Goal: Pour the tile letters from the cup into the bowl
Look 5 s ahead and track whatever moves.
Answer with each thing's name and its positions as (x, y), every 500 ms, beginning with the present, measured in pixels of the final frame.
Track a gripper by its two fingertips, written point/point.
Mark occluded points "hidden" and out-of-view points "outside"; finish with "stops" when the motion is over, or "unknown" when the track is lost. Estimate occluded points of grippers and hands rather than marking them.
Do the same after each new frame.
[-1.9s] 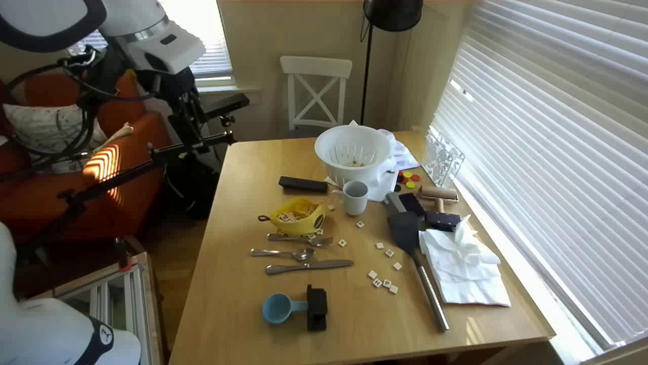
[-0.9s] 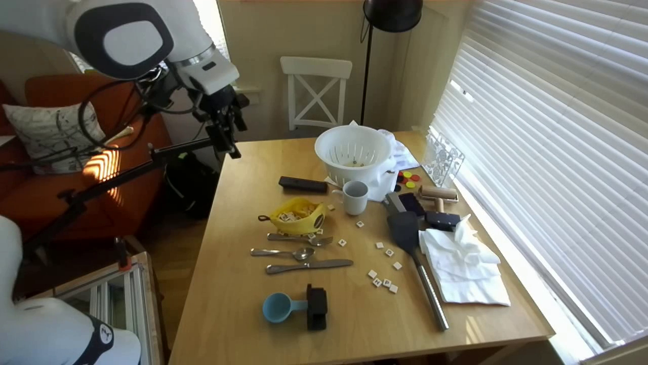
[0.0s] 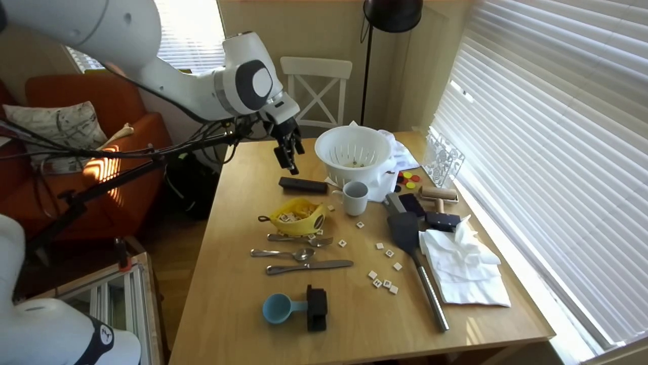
gripper: (296, 171)/(302, 152) (308, 182)/(313, 163) (308, 192)/(318, 174) (316, 199)/(327, 180) (323, 201)/(334, 181) (325, 202)/(336, 183) (330, 204)/(338, 190) (338, 200)/(339, 196) (339, 200)/(341, 196) (335, 199)/(336, 196) (328, 195)/(330, 192)

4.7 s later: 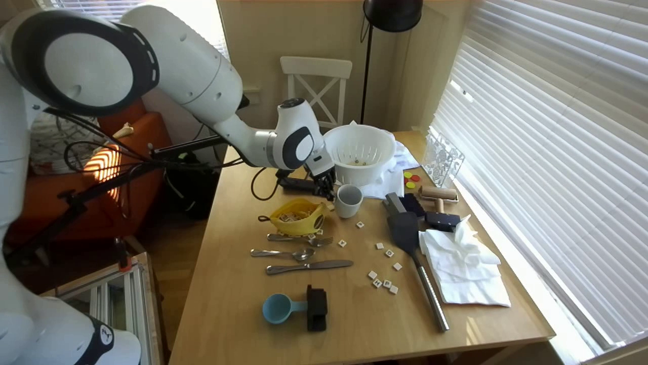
white mug: (347, 201) (341, 189) (334, 177) (334, 150) (335, 132) (327, 130) (312, 130) (328, 123) (333, 128) (335, 130) (339, 127)
gripper: (332, 199)/(333, 196) (326, 189)/(327, 187) (316, 173)/(318, 171) (320, 142)/(320, 141) (324, 123)/(323, 123) (320, 119)/(318, 120) (322, 118)/(321, 120) (336, 105)/(334, 107) (341, 111)/(338, 113) (344, 112)/(341, 114) (347, 108)/(345, 111)

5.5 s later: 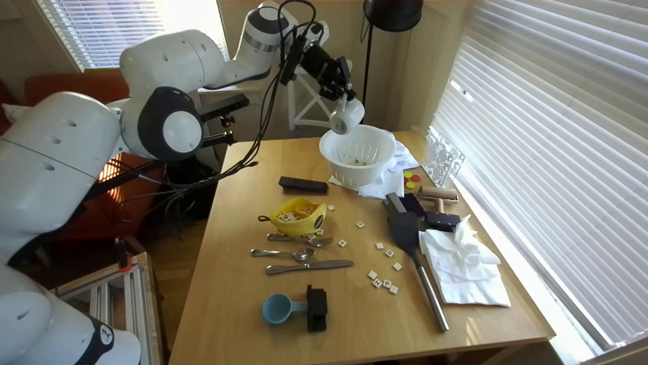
white mug: (346, 116) (354, 105) (353, 100) (353, 98) (355, 97) (353, 93) (355, 93) (356, 93) (358, 92) (360, 92) (363, 84)
gripper: (355, 95)/(353, 98) (362, 82)/(361, 85) (360, 72)/(358, 79) (359, 61)/(356, 79) (361, 66)/(359, 76) (361, 70)/(360, 72) (361, 66)/(361, 70) (363, 63)/(362, 67) (368, 61)/(367, 65) (370, 62)/(369, 66) (372, 54)/(371, 58)

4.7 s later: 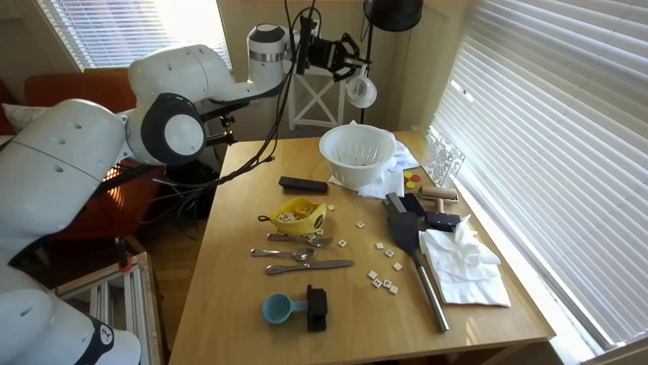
white mug: (360, 91) (366, 80) (378, 90) (372, 106) (359, 109) (351, 123) (363, 135) (375, 155) (387, 166) (398, 171) (408, 185)
gripper: (371, 61)/(370, 65) (372, 49)/(372, 54) (387, 61)/(386, 65) (386, 77)/(385, 81) (379, 83)/(377, 87) (367, 101)/(365, 104) (373, 110)/(371, 113) (392, 150)/(391, 151) (392, 163)/(392, 163) (402, 177)/(402, 176) (405, 190)/(407, 188)

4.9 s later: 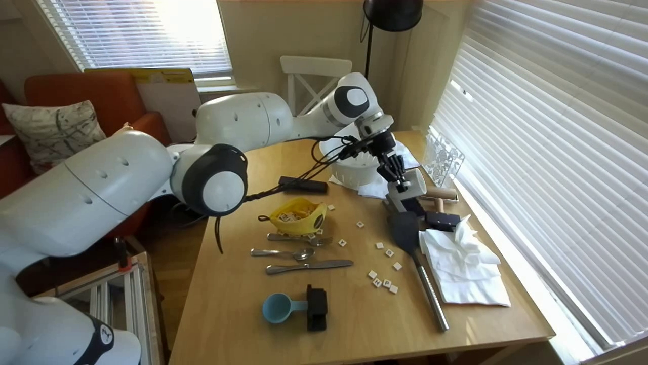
white mug: (407, 185) (411, 188) (408, 198) (399, 211) (398, 213) (397, 219) (395, 225) (390, 237) (370, 265) (371, 270) (369, 272)
gripper: (404, 191)/(405, 189) (405, 189)/(408, 188) (390, 202)/(393, 201) (374, 211)/(378, 211) (372, 215)/(376, 214) (372, 223)/(376, 223) (371, 215)/(375, 215) (363, 226)/(367, 227) (343, 244)/(347, 246) (344, 255)/(348, 257) (340, 257)/(344, 258)

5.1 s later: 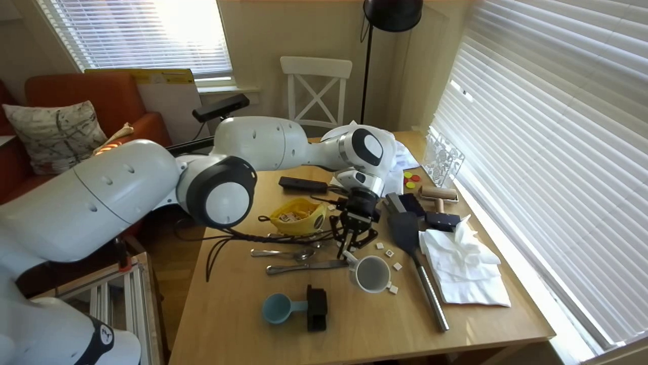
white mug: (369, 273) (370, 287) (370, 291) (371, 290) (372, 289) (378, 287) (385, 286) (383, 286) stops
gripper: (340, 258)/(344, 260) (340, 271)/(344, 273) (340, 275)/(344, 277) (340, 276)/(345, 278) (342, 276)/(346, 278) (338, 273)/(355, 280) (336, 265)/(367, 276) (342, 266)/(371, 274) (349, 266)/(378, 272) (354, 266)/(384, 269) (358, 249)/(389, 249)

